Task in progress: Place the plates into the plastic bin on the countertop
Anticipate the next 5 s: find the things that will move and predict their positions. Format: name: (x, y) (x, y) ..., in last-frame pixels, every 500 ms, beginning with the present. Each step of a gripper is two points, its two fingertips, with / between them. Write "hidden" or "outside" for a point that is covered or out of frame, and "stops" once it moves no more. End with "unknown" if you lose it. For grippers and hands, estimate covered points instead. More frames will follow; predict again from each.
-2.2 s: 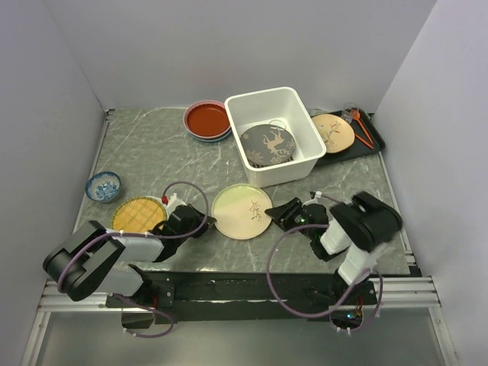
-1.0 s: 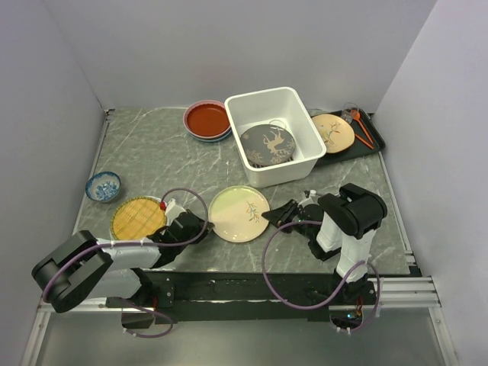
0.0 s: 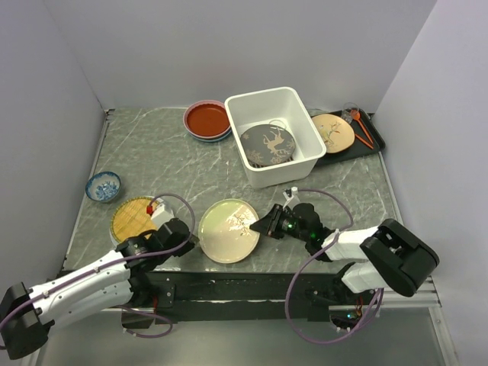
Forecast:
cream and green plate: (229, 231) (236, 232) (243, 230) (239, 223) (238, 211) (244, 182) (251, 153) (266, 123) (280, 109) (270, 131) (268, 141)
robot's left gripper: (194, 240)/(197, 238) (190, 238)/(205, 230) (187, 226)/(209, 216) (174, 224)/(195, 211) (171, 225)/(191, 210) (189, 219)/(208, 207) (189, 219)/(210, 210) (199, 223)/(220, 215) (212, 220)/(233, 214) (213, 219)/(234, 213) (209, 223)/(230, 217)
robot's right gripper: (250, 226)/(252, 227) (257, 227)/(259, 228) (265, 227)/(267, 228) (259, 215)/(261, 216) (256, 207)/(259, 208) (264, 177)/(267, 178) (274, 150)/(276, 151) (285, 118)/(287, 120) (300, 107)/(302, 109) (288, 126)/(290, 128) (284, 138)/(287, 139)

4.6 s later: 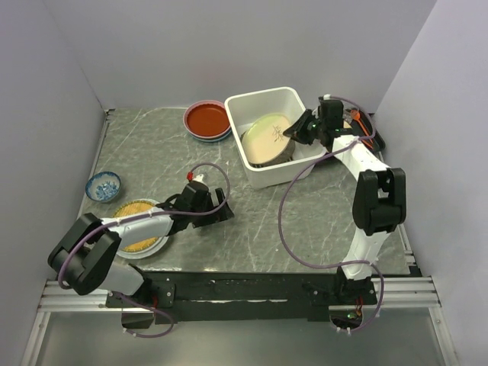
robot's left gripper: (211, 220)/(233, 215) (208, 225)/(229, 218) (205, 225)/(226, 219) (201, 223)/(223, 217) (199, 217)/(221, 210) (193, 205)/(216, 198) (170, 197)/(193, 185) (134, 200)/(149, 180) (125, 201)/(136, 180) (122, 198)/(135, 178) (122, 198)/(135, 178)
robot's right gripper: (285, 132)/(287, 134) (285, 139)/(288, 141) (281, 147)/(293, 153) (268, 156)/(286, 161) (239, 155)/(258, 157) (242, 154)/(263, 157) (214, 150)/(235, 149) (182, 201)/(198, 196) (163, 219)/(175, 215) (157, 221)/(166, 218) (155, 220)/(162, 218)

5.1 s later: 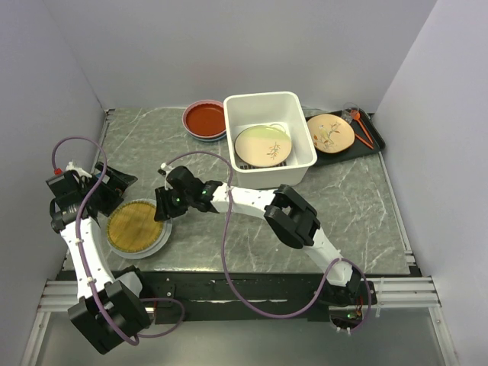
yellow woven plate: (135, 226) (134, 227) (137, 226) (145, 223) (154, 217) (167, 216) (180, 223) (183, 236) (185, 239) (184, 240) (181, 241)
robot's left gripper: (122, 198)/(135, 178) (123, 198)/(135, 178) (121, 196)/(134, 176) (120, 197)/(134, 177) (120, 200)/(135, 180) (126, 210)/(141, 192) (127, 212)/(143, 194) (128, 211)/(145, 193) (130, 204)/(147, 187) stops
robot's right gripper: (155, 220)/(163, 217) (152, 218)/(160, 216) (157, 216)/(160, 215) (169, 209)/(169, 209) (178, 205)/(179, 205) (196, 209)/(198, 209) (205, 211)/(208, 210) (214, 215)/(227, 213) (202, 223)/(216, 221) (189, 224)/(203, 221) (189, 225)/(194, 224)

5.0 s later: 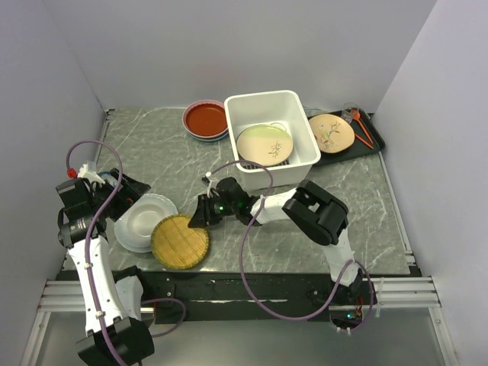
yellow woven plate: (180, 242) (180, 238) (182, 222) (198, 185) (230, 150) (255, 132) (261, 139) (264, 142) (259, 137) (257, 134) (257, 134)
robot's left gripper: (132, 202)/(148, 186) (130, 198)/(147, 182) (126, 195)/(143, 178) stops
robot's right gripper: (189, 225)/(193, 224) (190, 221)/(190, 221) (194, 207)/(195, 207) (212, 170)/(212, 170) (248, 139)/(249, 139) (275, 122)/(275, 122) (284, 120)/(284, 120) (280, 135)/(281, 135) (279, 136)/(292, 140) (252, 126)/(253, 127) (248, 142)/(249, 142)

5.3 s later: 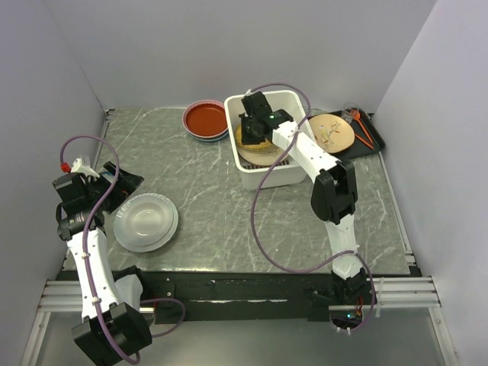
robot's right gripper: (243, 144)/(244, 144) (231, 146)/(232, 146) (236, 148)/(246, 147) (212, 137)/(232, 132) (185, 200)/(203, 190) (182, 217)/(199, 208) (178, 225)/(196, 216) (178, 234)/(195, 227) (171, 226)/(180, 223) (166, 221)/(175, 220) (165, 222)/(174, 222)

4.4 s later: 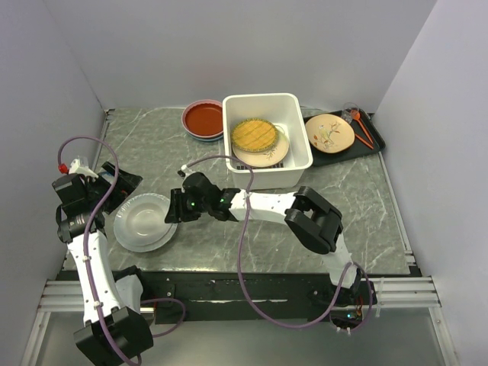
white fluted deep plate: (144, 220) (143, 220) (142, 220) (141, 219) (141, 219) (144, 219) (149, 219) (165, 217) (175, 215) stops
white flat plate: (146, 223) (146, 223) (145, 223) (144, 223) (144, 223) (147, 222) (152, 222) (167, 219) (176, 217) stops
robot's left gripper: (123, 194)/(140, 177) (123, 194)/(139, 177) (123, 194)/(139, 177) (118, 196)/(134, 178) (117, 196)/(134, 177) (115, 196)/(131, 177) (113, 197)/(129, 178) (113, 197)/(129, 177) (138, 198)/(153, 180) (142, 201)/(156, 181) (146, 212)/(159, 193)
robot's right gripper: (165, 221)/(174, 220) (165, 222)/(174, 222) (162, 219)/(171, 219) (164, 213)/(173, 212) (161, 216)/(161, 216) (151, 223)/(151, 223) (163, 219)/(163, 219) (185, 211)/(185, 211) (192, 201)/(196, 200) (192, 205)/(202, 202) (197, 203)/(207, 201)

